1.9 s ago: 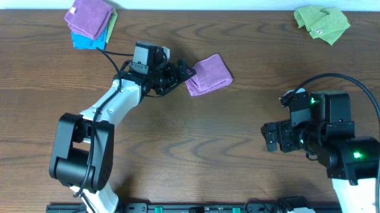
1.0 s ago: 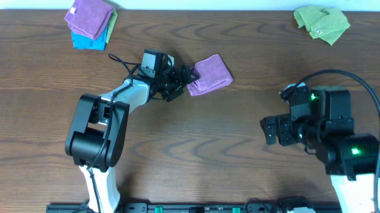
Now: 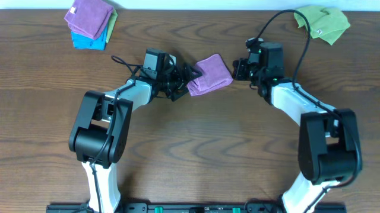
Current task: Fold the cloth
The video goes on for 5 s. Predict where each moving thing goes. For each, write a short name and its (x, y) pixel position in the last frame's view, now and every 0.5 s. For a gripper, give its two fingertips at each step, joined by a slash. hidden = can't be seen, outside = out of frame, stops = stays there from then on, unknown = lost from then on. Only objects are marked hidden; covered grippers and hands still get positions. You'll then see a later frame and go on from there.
folded purple cloth: (210, 75) (210, 76) (211, 76) (211, 76) (211, 76) (209, 76) (195, 67) (167, 44) (139, 21) (118, 9) (108, 12)
left gripper: (202, 74)/(190, 89) (207, 77)/(194, 92) (207, 77)/(194, 93) (207, 77)/(194, 93) (207, 76)/(194, 92) (206, 75)/(193, 92) (194, 67)/(182, 82) (167, 45)/(158, 56) (139, 23)/(133, 31) (117, 9)/(113, 16) (104, 8)/(100, 17)
right gripper: (233, 77)/(234, 63) (226, 80)/(227, 69) (226, 76)/(226, 64) (226, 72)/(225, 60) (227, 72)/(227, 60) (227, 77)/(228, 67) (228, 80)/(229, 69) (239, 79)/(241, 67) (251, 78)/(252, 65) (257, 79)/(258, 65) (255, 83)/(256, 68)

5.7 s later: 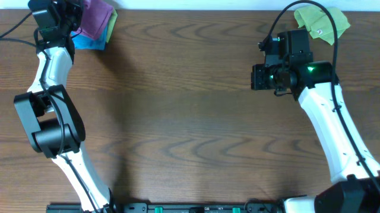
left gripper: (84, 6)/(82, 18) (89, 5)/(85, 23) (93, 5)/(89, 28) (88, 7)/(84, 33) (82, 12)/(79, 40) (78, 20)/(74, 47) (65, 27)/(63, 50) (46, 44)/(72, 52) (60, 107)/(101, 104) (66, 124)/(107, 122) (69, 130)/(111, 129)
right gripper: (252, 88)/(252, 72) (248, 89)/(248, 73) (245, 90)/(244, 74) (243, 90)/(243, 74) (242, 91)/(241, 75) (238, 92)/(236, 76) (238, 94)/(233, 79) (260, 113)/(255, 91) (287, 151)/(287, 125) (285, 147)/(309, 138) (285, 146)/(318, 144)

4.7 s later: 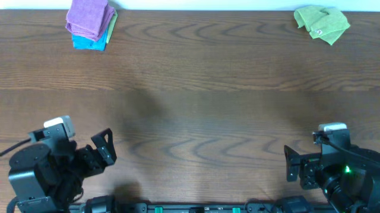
left gripper: (68, 131)/(109, 129) (70, 129)/(113, 128) (77, 122)/(117, 120) (84, 118)/(121, 116) (88, 122)/(124, 120) (90, 125)/(124, 124) (84, 125)/(118, 122) stops
right gripper: (285, 146)/(318, 144) (285, 146)/(318, 144) (285, 146)/(318, 144) (285, 146)/(318, 144) (285, 146)/(318, 144) (285, 146)/(318, 144) (285, 146)/(318, 144) (285, 146)/(318, 144) (283, 143)/(318, 142) (277, 141)/(312, 141) (271, 142)/(305, 142)

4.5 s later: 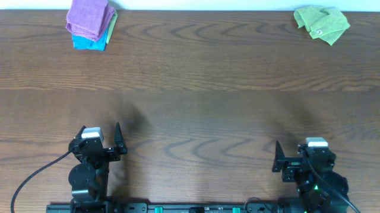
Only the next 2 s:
right gripper: (277, 141)/(312, 141) (271, 142)/(305, 142) (268, 143)/(300, 143) stops

